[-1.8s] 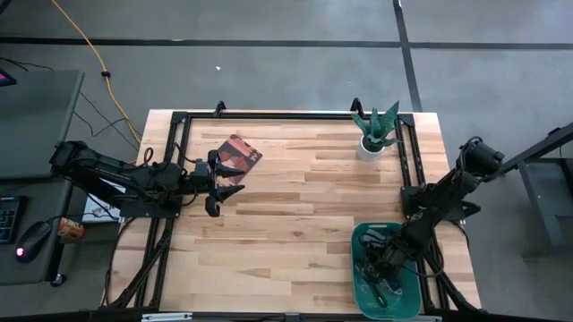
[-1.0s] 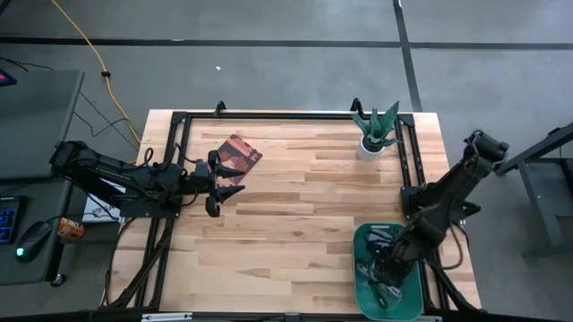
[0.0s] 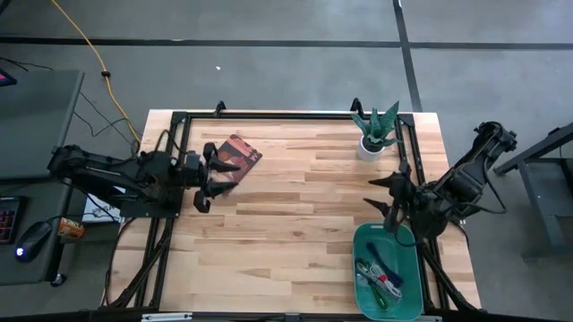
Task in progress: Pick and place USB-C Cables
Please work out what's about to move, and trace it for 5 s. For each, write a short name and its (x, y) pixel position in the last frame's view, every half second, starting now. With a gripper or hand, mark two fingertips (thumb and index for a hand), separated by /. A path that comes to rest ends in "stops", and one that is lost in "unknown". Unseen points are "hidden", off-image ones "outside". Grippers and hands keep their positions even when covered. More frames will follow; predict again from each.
robot's left gripper: (240, 170)/(239, 183) (222, 151)/(223, 164) (221, 154)/(221, 164) (221, 154)/(221, 164) (221, 157)/(222, 166) (225, 168)/(225, 168) (219, 166)/(219, 166) (224, 176)/(224, 176) stops
robot's right gripper: (364, 199)/(368, 184) (369, 186)/(376, 172) (371, 183)/(376, 170) (371, 185)/(376, 172) (371, 185)/(376, 172) (371, 184)/(376, 171) (371, 184)/(376, 171) (370, 185)/(376, 172) (371, 189)/(376, 177) (377, 176)/(377, 176) (372, 173)/(372, 173)

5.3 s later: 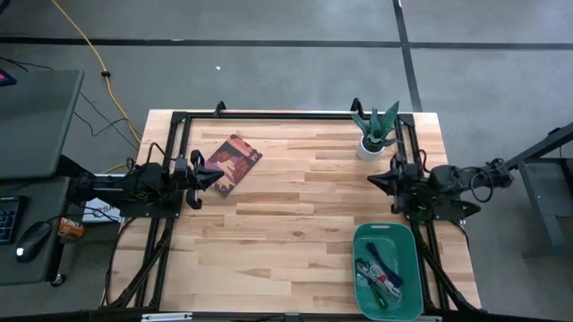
human hand: outside outside outside outside outside outside (0, 273)/(4, 259) (3, 267)/(10, 253) (7, 256)/(20, 241) (11, 246)/(30, 230) (13, 242)/(34, 226)
robot's right gripper: (368, 177)/(368, 177) (360, 187)/(360, 187) stops

